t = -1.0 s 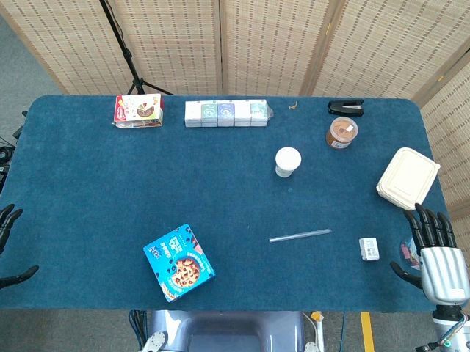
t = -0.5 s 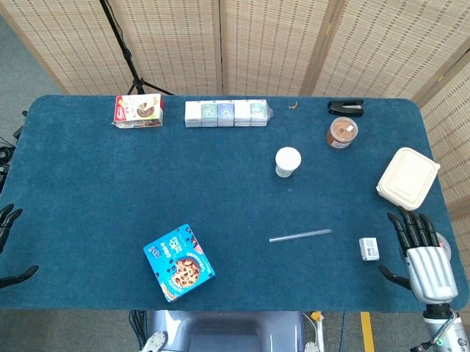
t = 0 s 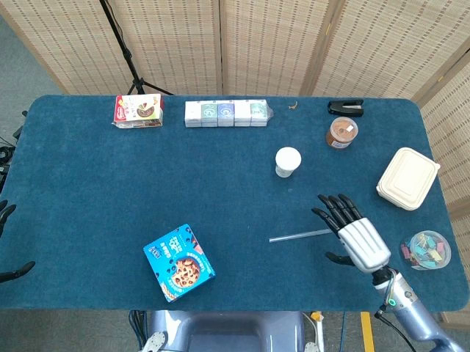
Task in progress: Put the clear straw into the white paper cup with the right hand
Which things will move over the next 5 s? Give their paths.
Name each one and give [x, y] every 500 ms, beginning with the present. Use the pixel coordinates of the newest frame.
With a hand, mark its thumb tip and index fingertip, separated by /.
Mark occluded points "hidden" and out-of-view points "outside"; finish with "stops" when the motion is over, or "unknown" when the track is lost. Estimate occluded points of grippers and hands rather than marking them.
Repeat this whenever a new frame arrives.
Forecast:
clear straw: [300, 235] [300, 235] [300, 235] [300, 235] [300, 234] [296, 226] [294, 221] [295, 201] [291, 170] [291, 143] [285, 137]
left robot hand: [34, 263]/[15, 205] [34, 260]/[15, 204] [33, 260]/[14, 203] [32, 260]/[12, 202] [32, 260]/[11, 202] [33, 260]/[13, 203] [33, 260]/[13, 204] [32, 261]/[12, 204] [30, 259]/[10, 202] [28, 256]/[5, 199] [28, 255]/[6, 198]
right robot hand: [326, 254]/[312, 209] [289, 257]/[272, 225] [272, 246]/[260, 227] [271, 242]/[264, 230] [270, 241]/[266, 233] [271, 240]/[267, 233] [271, 234]/[268, 229] [271, 210]/[269, 205] [273, 168]/[273, 163] [285, 125]/[286, 120] [286, 116]/[287, 111]

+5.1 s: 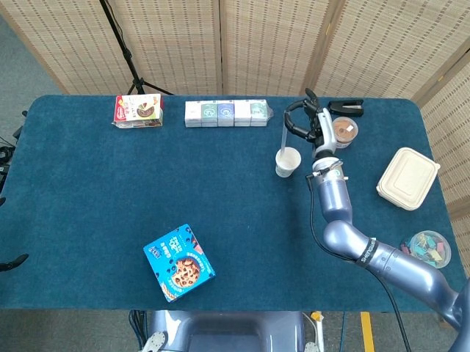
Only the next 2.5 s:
clear straw: [283, 136] [286, 141] [286, 147] [285, 153] [287, 151] [289, 144]
right robot hand: [286, 115]/[286, 111] [286, 120]/[287, 116] [286, 129]/[287, 124] [282, 138]/[283, 131] [278, 146]/[285, 123] [279, 153]/[302, 106]

